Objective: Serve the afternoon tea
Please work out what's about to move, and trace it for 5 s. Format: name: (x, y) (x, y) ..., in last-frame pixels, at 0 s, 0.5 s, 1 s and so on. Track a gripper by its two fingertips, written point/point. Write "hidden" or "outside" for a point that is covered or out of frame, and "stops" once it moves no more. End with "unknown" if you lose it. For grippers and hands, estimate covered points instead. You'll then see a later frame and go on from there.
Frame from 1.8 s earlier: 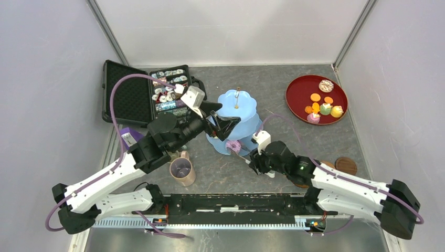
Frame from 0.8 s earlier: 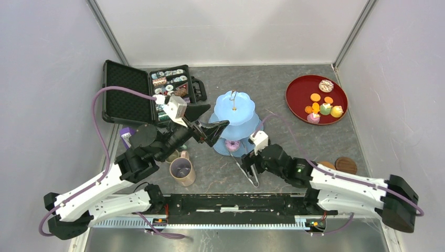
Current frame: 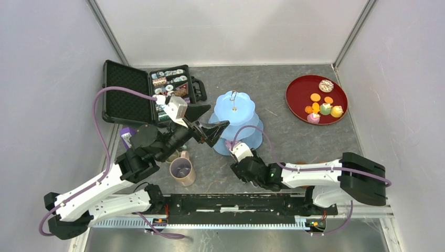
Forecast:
metal tongs: (243, 167) (243, 167) (243, 166) (244, 165) (245, 162) (251, 161) (271, 145) (293, 124) (306, 110) (315, 103) (324, 97)
robot's right gripper: (239, 172)/(251, 162) (237, 172)/(251, 161) (236, 171)/(247, 162) (239, 167)/(249, 160) (241, 166)/(251, 158) (246, 166)/(256, 160) (263, 162)/(273, 159) (286, 133)/(297, 133) (311, 104)/(320, 107) (316, 98)/(325, 102) (319, 98)/(328, 104)

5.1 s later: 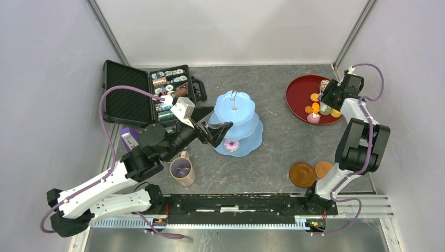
metal tongs: (325, 96) (325, 93) (325, 93) (326, 95) (304, 116) (281, 137) (264, 153) (262, 158) stops
white chocolate-drizzled donut: (326, 86) (326, 85) (325, 84) (327, 82) (299, 103) (271, 124) (251, 139) stops
robot's right gripper: (320, 98)/(329, 103) (321, 91)/(330, 96) (322, 92)/(329, 96) (323, 95)/(331, 99) (291, 122)/(299, 123) (276, 144)/(284, 143) (262, 156)/(269, 153) (261, 155)/(270, 151) (255, 159)/(270, 151) (256, 165)/(271, 155) (254, 160)/(265, 153)

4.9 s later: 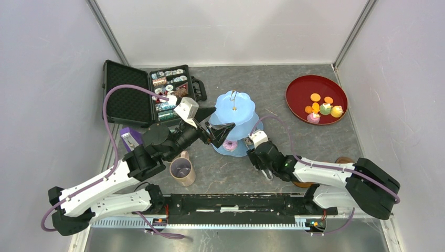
metal tongs: (259, 159) (262, 159) (261, 157) (262, 155) (267, 153) (283, 143) (307, 123) (317, 122) (316, 123) (316, 122) (319, 119)
robot's right gripper: (253, 160)/(265, 153) (257, 159)/(266, 154) (255, 159)/(266, 152) (253, 156)/(265, 150) (258, 154)/(269, 150) (280, 144)/(292, 143) (305, 120)/(318, 122) (309, 125)/(323, 127) (309, 128)/(322, 130) (310, 128)/(320, 130) (313, 122)/(323, 124)

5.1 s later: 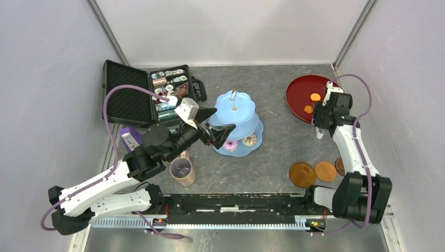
metal tongs: (319, 119) (289, 123) (272, 125) (262, 129) (259, 129) (255, 128) (260, 126) (293, 121) (318, 118) (325, 119) (325, 116)
pink cupcake: hidden (273, 105) (258, 107) hidden hidden hidden hidden hidden hidden hidden hidden
robot's right gripper: (313, 121)/(323, 123) (285, 124)/(293, 122) (264, 126)/(270, 124) (253, 130)/(260, 127) (251, 130)/(260, 126) (248, 128)/(254, 125) (253, 124)/(260, 122) (285, 120)/(296, 121) (314, 119)/(325, 123) (318, 122)/(330, 127) (321, 116)/(330, 120)

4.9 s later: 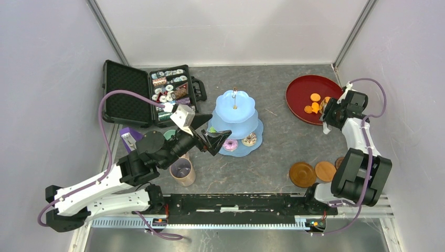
metal tongs: (325, 116) (325, 115) (325, 116) (328, 113) (310, 118) (286, 134) (272, 142) (262, 143) (252, 143) (245, 143) (249, 143)
green cupcake: (325, 107) (325, 105) (326, 106) (327, 102) (304, 101) (270, 117) (250, 127) (240, 129) (231, 129) (224, 129) (224, 129)
robot's right gripper: (321, 117)/(330, 122) (320, 117)/(330, 121) (320, 118)/(330, 122) (323, 114)/(332, 117) (306, 119)/(315, 120) (283, 137)/(291, 134) (270, 149)/(276, 144) (253, 153)/(258, 148) (249, 148)/(255, 142) (243, 147)/(249, 141) (245, 147)/(253, 139)

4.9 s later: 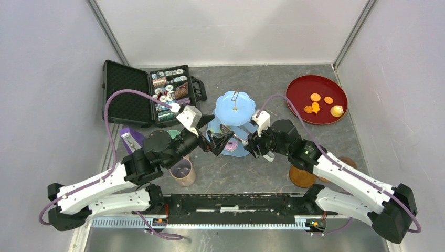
metal tongs: (247, 142) (260, 147) (285, 145) (306, 128) (326, 122) (334, 119) (336, 117) (335, 117) (335, 116) (335, 115) (324, 118)
yellow cupcake: (337, 111) (337, 111) (337, 111) (337, 111) hidden hidden hidden hidden hidden hidden (319, 105)
robot's right gripper: (244, 147)/(252, 138) (256, 154)/(264, 146) (274, 149)/(283, 146) (302, 131)/(312, 132) (323, 123)/(332, 128) (328, 117)/(338, 122) (329, 116)/(338, 123) (328, 117)/(338, 124) (328, 117)/(337, 123) (330, 115)/(338, 121) (322, 114)/(330, 118)

